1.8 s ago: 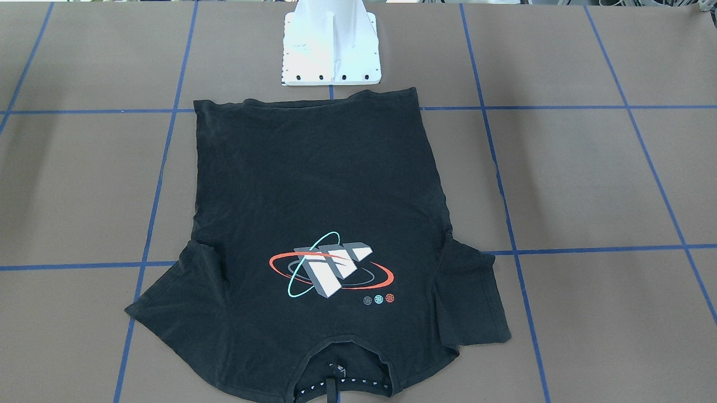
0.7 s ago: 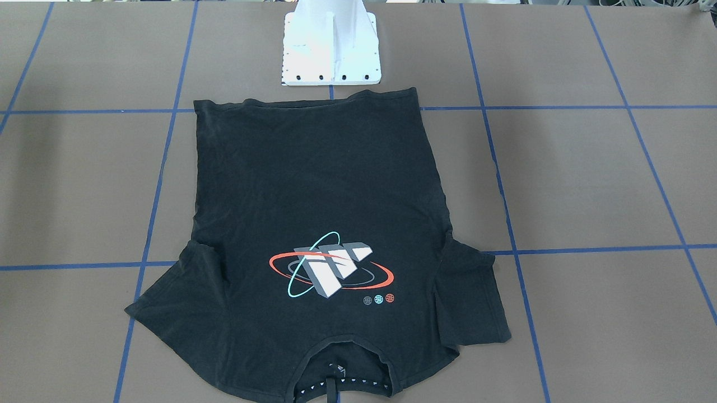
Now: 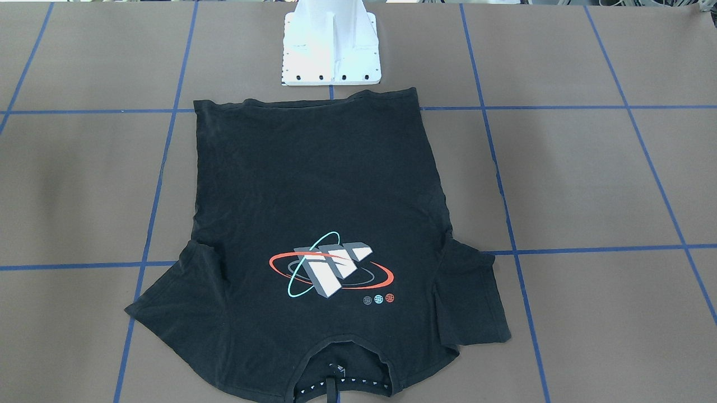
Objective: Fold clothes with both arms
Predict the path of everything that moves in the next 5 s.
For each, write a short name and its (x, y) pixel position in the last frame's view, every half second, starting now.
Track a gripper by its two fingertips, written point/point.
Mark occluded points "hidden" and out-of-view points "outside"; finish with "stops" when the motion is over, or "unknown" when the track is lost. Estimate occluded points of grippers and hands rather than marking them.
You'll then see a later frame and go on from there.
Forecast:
robot's left gripper: outside outside/(716, 208) outside/(702, 210) outside/(694, 210) stops
robot's right gripper: outside (59, 247)/(3, 261) (113, 293)/(65, 305) (132, 301)/(91, 311) (143, 304)/(108, 313) (148, 307)/(115, 314) (147, 308)/(126, 313) (140, 311)/(136, 312) (137, 314)/(137, 314) (173, 313)/(172, 314) (239, 308)/(238, 308)

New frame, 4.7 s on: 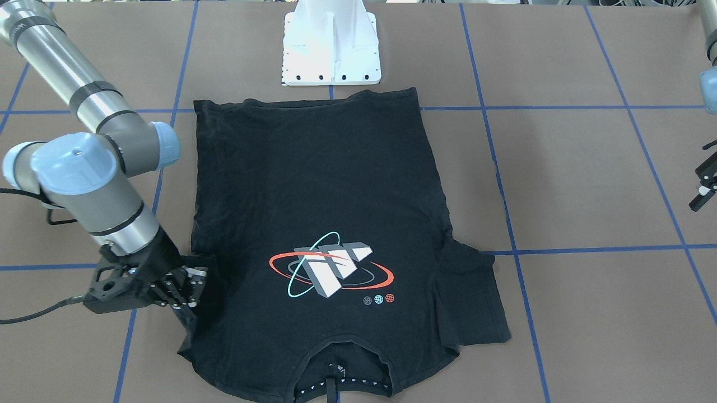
robot's left gripper: outside/(694, 211) outside/(693, 211) outside/(694, 211) outside/(693, 212) outside/(663, 230) (635, 303)/(584, 292) (577, 337)/(533, 335) (546, 334)/(504, 334) (518, 329)/(493, 328) stops
robot's right gripper: (194, 313)/(193, 313) (256, 306)/(256, 306) (283, 298)/(282, 298) (292, 296)/(276, 297) (254, 280)/(206, 285) (165, 266)/(112, 275) (141, 264)/(88, 275) stops

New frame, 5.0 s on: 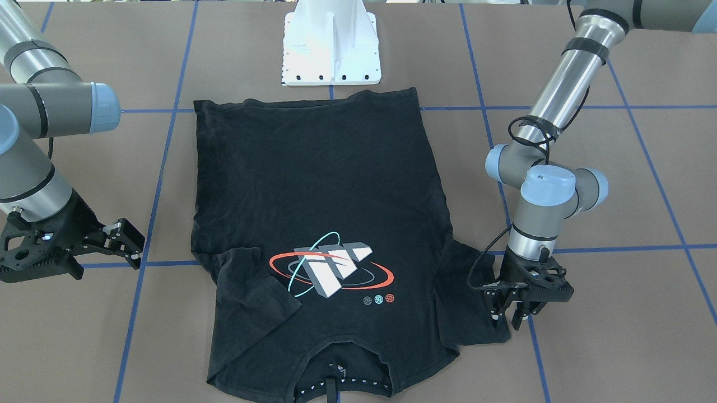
robot's left gripper: (514, 327)/(495, 327) (511, 328)/(498, 327) (509, 328)/(500, 327) (507, 327)/(500, 326) (502, 326)/(501, 326) (486, 323)/(486, 323) (460, 302)/(459, 302) (421, 287)/(420, 287) (399, 297)/(398, 297) (387, 294)/(385, 294) (397, 271)/(373, 271)

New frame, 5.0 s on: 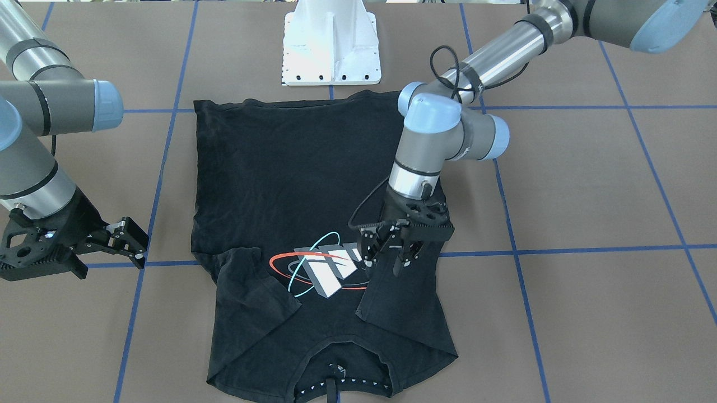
robot's left gripper: (395, 276)/(372, 277) (437, 196)/(391, 188) (430, 146)/(389, 138) (418, 113)/(382, 107) (418, 91)/(386, 87) (419, 87)/(388, 85) (412, 89)/(391, 87) (414, 94)/(396, 93) (417, 97)/(399, 96) stops
robot's right gripper: (143, 265)/(90, 274) (175, 236)/(126, 243) (202, 163)/(160, 169) (220, 122)/(182, 124) (232, 104)/(195, 107) stops

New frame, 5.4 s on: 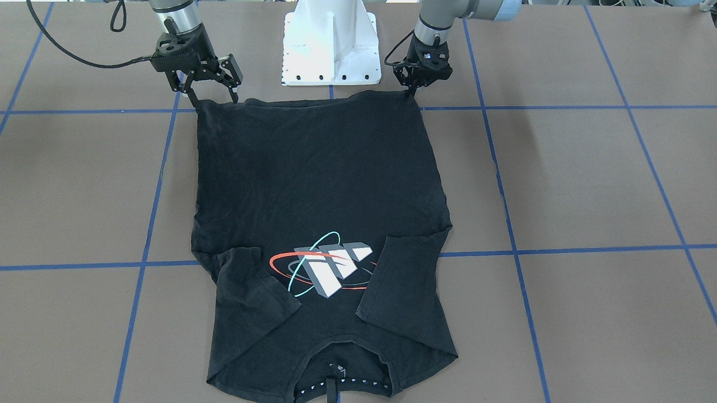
black printed T-shirt: (323, 246) (323, 246) (323, 246) (323, 246) (323, 246) (323, 246) (323, 246) (323, 246) (323, 246) (327, 240) (330, 234)
robot's left gripper: (411, 96)/(406, 96) (405, 92)/(404, 91) (404, 92)/(403, 92) (404, 93)/(403, 93) (404, 93)/(403, 93) (403, 92)/(402, 92) (404, 93)/(403, 93) (404, 93)/(403, 93) (405, 95)/(404, 95) (412, 86)/(411, 86) (422, 66)/(420, 65)
robot's right gripper: (235, 103)/(199, 107) (233, 105)/(197, 108) (222, 113)/(187, 117) (211, 112)/(176, 114) (217, 105)/(190, 107) (217, 103)/(193, 104) (215, 103)/(193, 105) (207, 105)/(200, 106) (205, 105)/(205, 105) (209, 108)/(209, 108) (226, 81)/(226, 81)

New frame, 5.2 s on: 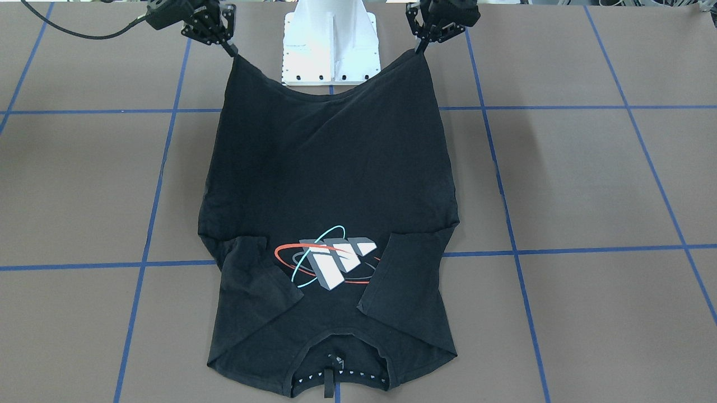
black printed T-shirt: (332, 231) (333, 230) (335, 230) (335, 242) (335, 259) (334, 268) (334, 269) stops
robot's left gripper: (419, 54)/(418, 53) (414, 39)/(413, 39) (422, 103)/(421, 103) (458, 152)/(457, 152) (475, 192)/(473, 192) (488, 248)/(486, 248) (481, 288)/(480, 288) (477, 316)/(475, 316) (475, 321)/(474, 321) (476, 321)/(467, 320) (506, 296)/(466, 287)
robot's right gripper: (236, 56)/(236, 56) (239, 36)/(239, 36) (235, 99)/(235, 99) (211, 151)/(210, 151) (191, 192)/(191, 192) (175, 235)/(175, 235) (171, 264)/(171, 264) (165, 281)/(165, 281) (174, 291)/(174, 291) (184, 297)/(182, 297) (188, 293)/(154, 289)

